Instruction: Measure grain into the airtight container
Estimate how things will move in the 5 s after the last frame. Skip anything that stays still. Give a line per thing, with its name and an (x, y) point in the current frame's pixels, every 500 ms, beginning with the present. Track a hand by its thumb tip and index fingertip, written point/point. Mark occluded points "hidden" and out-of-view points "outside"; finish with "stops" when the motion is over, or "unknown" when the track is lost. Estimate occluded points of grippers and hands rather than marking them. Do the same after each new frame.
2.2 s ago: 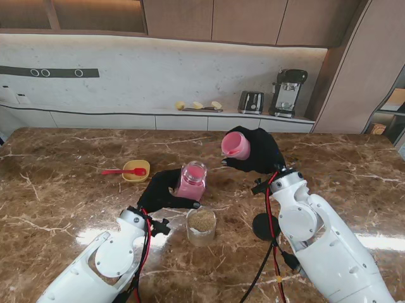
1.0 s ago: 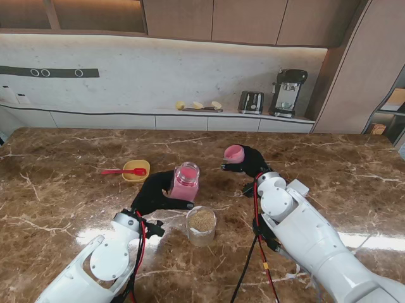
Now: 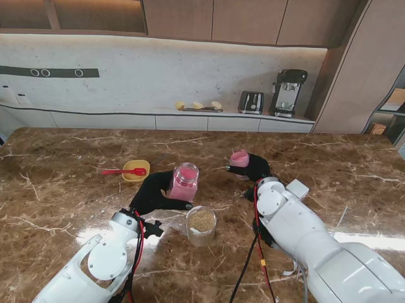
pink plastic cup: (240, 165) (241, 165) (243, 166) (247, 167) (250, 168) stops
right hand: (227, 168)/(240, 153) (228, 168)/(241, 153) (231, 169)/(243, 152) (234, 170)/(246, 151) (238, 170)/(249, 149) (242, 168)/(252, 145) (244, 162)/(254, 136) (268, 162)/(277, 137) (288, 183)/(298, 157) (286, 195)/(299, 173) (285, 196)/(293, 174)

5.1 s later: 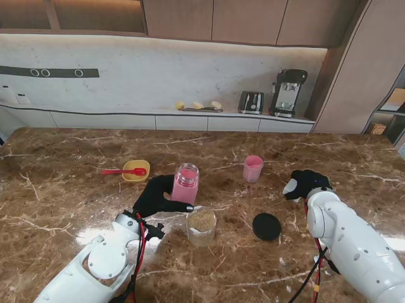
square pink jar: (185, 186) (185, 186) (186, 186) (188, 186) (192, 187) stops
white square lid: (295, 190) (293, 189) (292, 187) (284, 177) (262, 159) (234, 162) (223, 166) (211, 171) (200, 175) stops
left hand: (192, 208)/(178, 176) (192, 208)/(178, 176) (193, 209)/(179, 176) (195, 209)/(182, 176) (199, 211)/(186, 177) stops
right hand: (285, 196)/(292, 175) (286, 198)/(289, 176) (286, 197)/(288, 174) (278, 189)/(279, 164) (259, 173)/(254, 145) (234, 177)/(223, 146) (224, 183)/(211, 151) (213, 189)/(198, 156) (203, 194)/(185, 161) (202, 194)/(186, 160) (198, 194)/(186, 160)

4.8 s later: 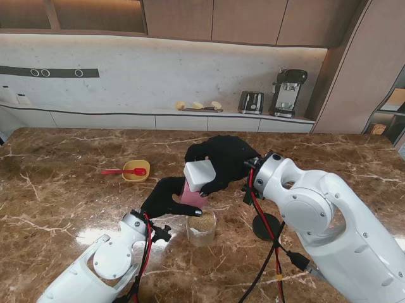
right hand: (201, 194)/(185, 160) (194, 194)/(187, 160) (189, 191)/(184, 157) (182, 189)/(180, 152) (189, 186)/(180, 146) (210, 177)/(179, 163) (216, 177)/(178, 171) (202, 183)/(179, 158) (201, 185)/(180, 154) (213, 185)/(181, 160) (206, 185)/(180, 165)

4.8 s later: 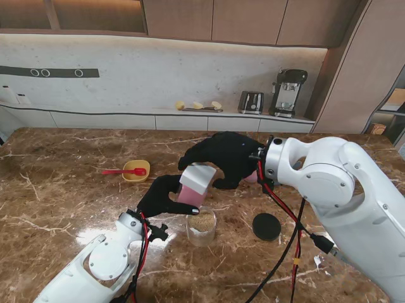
right hand: (213, 184)/(179, 168) (195, 187)/(183, 160) (202, 180)/(180, 158) (217, 169)/(180, 152) (211, 169)/(178, 151) (195, 181)/(177, 156) (185, 186)/(177, 156) (193, 192)/(177, 159) (190, 192)/(182, 159) (180, 184)/(187, 155) (199, 186)/(181, 158)

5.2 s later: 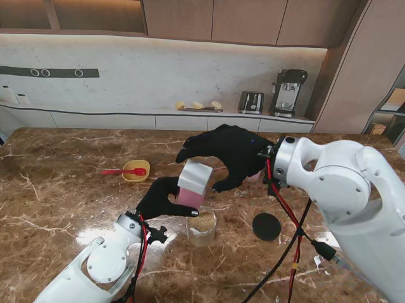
square pink jar: (192, 190) (194, 191) (192, 190) (190, 191) (189, 191) (189, 189) (189, 189) (191, 189) (193, 190) (195, 187) (220, 167)
white square lid: (195, 177) (198, 180) (196, 178) (194, 177) (193, 178) (192, 177) (193, 177) (195, 179) (197, 182) (198, 176) (224, 154)
left hand: (197, 213)/(183, 179) (197, 214)/(184, 179) (197, 213)/(183, 178) (196, 214)/(183, 179) (196, 215)/(182, 180) (195, 213)/(181, 179) (194, 212)/(181, 177) (195, 212)/(183, 177) (198, 210)/(185, 177) (198, 205)/(182, 175) (190, 202)/(187, 168)
right hand: (213, 189)/(177, 161) (215, 181)/(180, 163) (201, 188)/(177, 163) (184, 194)/(180, 160) (177, 197)/(178, 160) (175, 198)/(173, 156) (173, 196)/(178, 155) (174, 197)/(176, 161) (180, 200)/(171, 173) (186, 195)/(175, 170) (211, 174)/(202, 151)

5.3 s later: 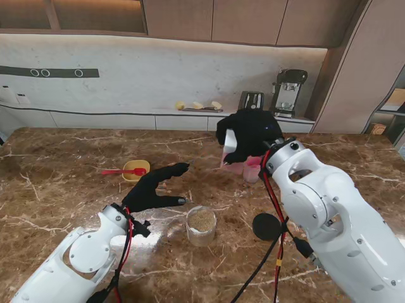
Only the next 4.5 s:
square pink jar: (234, 155) (265, 155) (288, 157) (290, 162) (290, 167) (290, 171) stops
white square lid: (239, 142) (268, 142) (290, 143) (293, 149) (295, 154) (297, 158) stops
left hand: (185, 201)/(189, 165) (179, 196)/(183, 163) (174, 193)/(177, 161) (172, 193)/(174, 162) (173, 194)/(175, 164) (175, 195)/(177, 166) (175, 196)/(177, 167) (176, 198)/(178, 168) (176, 211)/(181, 175) (176, 226)/(182, 184)
right hand: (225, 162)/(218, 140) (253, 158)/(251, 138) (275, 157)/(277, 139) (279, 161)/(282, 143) (280, 164)/(285, 148) (282, 168)/(287, 152) (280, 165)/(287, 149) (279, 158)/(287, 139) (276, 165)/(283, 139) (266, 192)/(270, 162)

